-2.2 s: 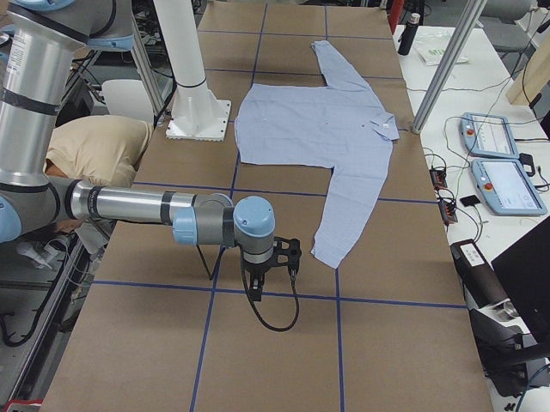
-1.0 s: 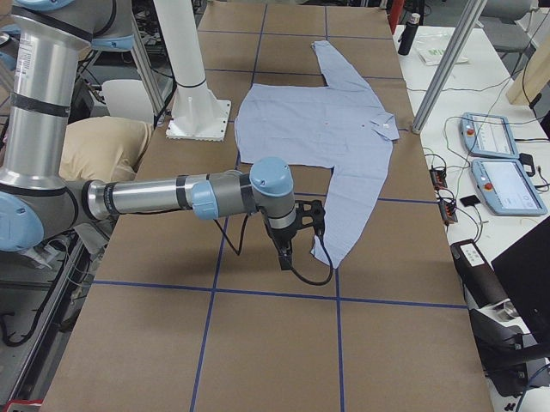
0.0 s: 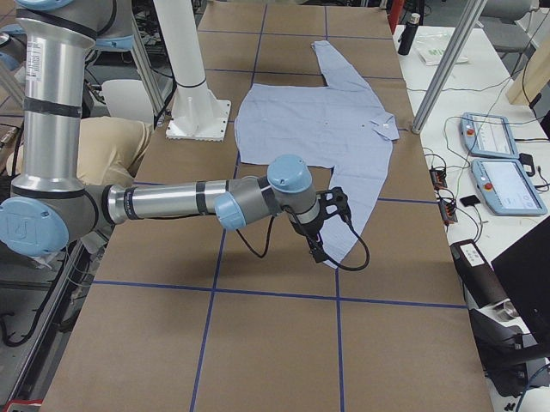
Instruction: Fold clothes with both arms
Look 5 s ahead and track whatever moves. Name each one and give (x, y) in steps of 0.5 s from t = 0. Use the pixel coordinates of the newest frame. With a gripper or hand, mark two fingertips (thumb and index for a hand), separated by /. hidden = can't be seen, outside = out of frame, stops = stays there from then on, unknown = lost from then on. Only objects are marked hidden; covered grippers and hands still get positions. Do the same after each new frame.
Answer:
robot's right gripper: (319, 236)/(327, 264) (333, 231)/(338, 257) (337, 243)/(341, 265) (336, 246)/(339, 263) (336, 251)/(339, 266) (336, 254)/(339, 267) (335, 255)/(338, 269) (335, 258)/(338, 269) (338, 251)/(338, 252) (351, 201)/(351, 202) (355, 137)/(354, 138)

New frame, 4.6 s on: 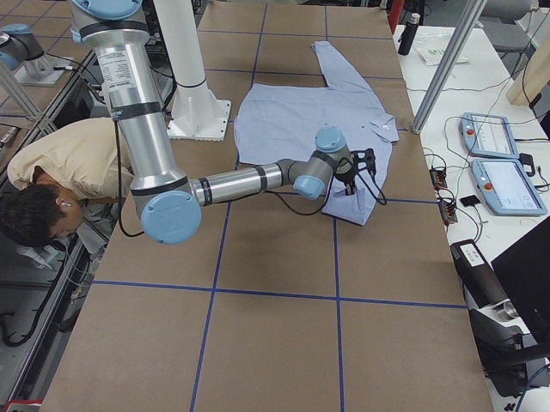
green-handled stick: (97, 230) (97, 229) (97, 227) (96, 223) (98, 204) (102, 184) (107, 176) (107, 176) hidden hidden hidden
hand on the left: outside outside outside (53, 194)/(56, 198) (63, 165)/(67, 170) (75, 136)/(80, 142) (81, 138)/(86, 143) (80, 141)/(84, 145) (75, 147)/(77, 153) stops
hand on the right: outside outside outside (62, 194)/(57, 199) (71, 168)/(66, 176) (82, 141)/(77, 151) (87, 140)/(82, 151) (88, 142)/(82, 154) outside outside outside
robot's left gripper: outside outside outside outside outside outside outside/(315, 1) (321, 14)/(316, 21) (318, 30)/(317, 36) (318, 41)/(318, 45) (317, 43)/(316, 47)
robot's right gripper: (353, 193)/(353, 194) (354, 131)/(354, 132) (356, 94)/(356, 95) (349, 92)/(349, 93) (351, 77)/(346, 85) (351, 71)/(345, 83) (350, 91)/(348, 106) (336, 126)/(340, 144) (324, 153)/(331, 176) stops

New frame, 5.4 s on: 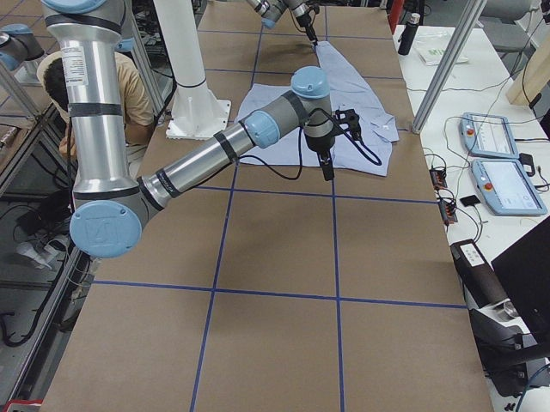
robot's left gripper: (317, 43)/(316, 47) (317, 44)/(317, 47) (317, 46)/(317, 46) (320, 47)/(320, 47) (336, 48)/(336, 48) (341, 69)/(340, 69) (351, 91)/(351, 91) (346, 111)/(346, 112) (334, 124)/(336, 129) (329, 117)/(330, 127) (312, 83)/(308, 92)
robot's right gripper: (323, 156)/(329, 179) (323, 156)/(329, 179) (323, 155)/(329, 178) (323, 155)/(329, 178) (324, 155)/(330, 178) (324, 156)/(330, 179) (324, 156)/(329, 180) (324, 157)/(329, 180) (324, 157)/(329, 180) (326, 150)/(329, 174) (314, 130)/(313, 152)

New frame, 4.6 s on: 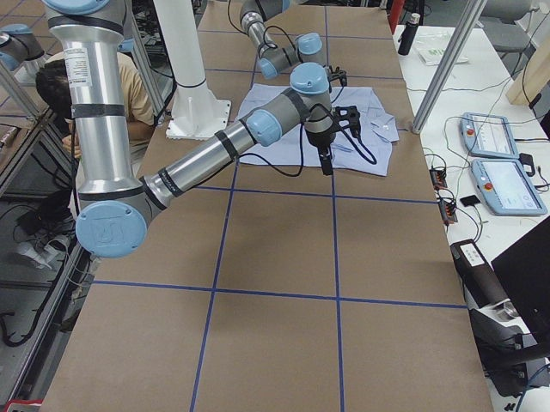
hand on the right: outside outside (74, 123)/(70, 128) (74, 123)/(70, 128) (74, 123)/(70, 128) (72, 120)/(66, 124) (69, 117)/(62, 119) (69, 117)/(63, 119) (71, 119)/(65, 121) (68, 117)/(61, 118) (69, 117)/(62, 118)
robot's left gripper: (328, 115)/(329, 125) (309, 79)/(306, 87) (297, 60)/(292, 68) (280, 63)/(277, 69) (266, 76)/(264, 83) (263, 82)/(262, 87) (260, 85)/(259, 90) (258, 85)/(257, 90) (258, 85)/(257, 90) (256, 87)/(254, 90) (254, 89)/(254, 89)
robot's right gripper: (326, 148)/(329, 172) (310, 128)/(309, 149) (274, 120)/(269, 138) (256, 121)/(250, 138) (255, 121)/(249, 138) (255, 121)/(249, 138) (255, 121)/(249, 138) (255, 121)/(248, 139) stops

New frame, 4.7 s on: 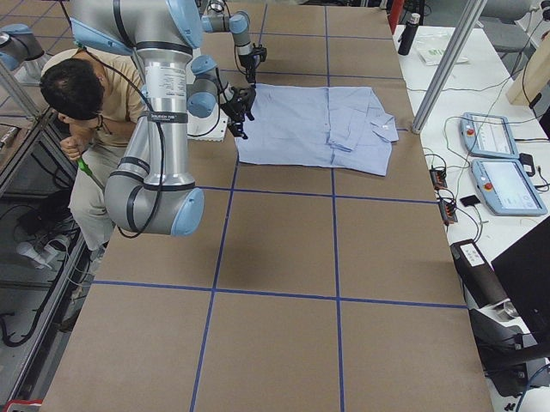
hand on the right: (67, 116)/(59, 117) (70, 117)/(63, 120) (73, 119)/(67, 122) (75, 120)/(70, 125) stops
robot's right gripper: (253, 122)/(247, 139) (248, 123)/(242, 140) (240, 134)/(234, 150) (240, 149)/(237, 159) (240, 155)/(238, 162) (240, 159)/(238, 166) stops

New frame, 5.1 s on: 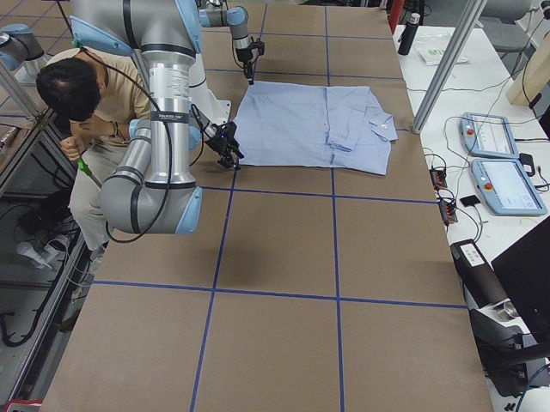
light blue shirt: (314, 127) (314, 127) (314, 127) (312, 124) (311, 121) (309, 117) (303, 114) (306, 119) (313, 122) (319, 125) (320, 124)
hand on the right: (77, 122)/(71, 126) (75, 118)/(69, 120) (73, 115)/(66, 114) (73, 114)/(66, 114) (73, 114)/(67, 114) (73, 113)/(67, 114) (72, 113)/(66, 115) (73, 114)/(67, 116) (80, 109)/(73, 113) (85, 109)/(79, 114) (86, 128)/(82, 136)
robot's left gripper: (252, 86)/(252, 86) (252, 85)/(252, 86) (252, 85)/(252, 85) (252, 84)/(252, 85) (252, 84)/(252, 84) (244, 69)/(244, 69) (241, 40)/(241, 40) (280, 56)/(280, 56) (314, 55)/(314, 55) (330, 69)/(330, 70) (338, 79)/(338, 79)
robot's right gripper: (243, 160)/(240, 169) (242, 160)/(239, 169) (242, 162)/(240, 169) (242, 160)/(240, 164) (244, 153)/(244, 153) (242, 124)/(242, 125) (243, 103)/(243, 103) (274, 105)/(274, 106) (313, 116)/(313, 116) (334, 128)/(334, 128) (341, 143)/(341, 143)

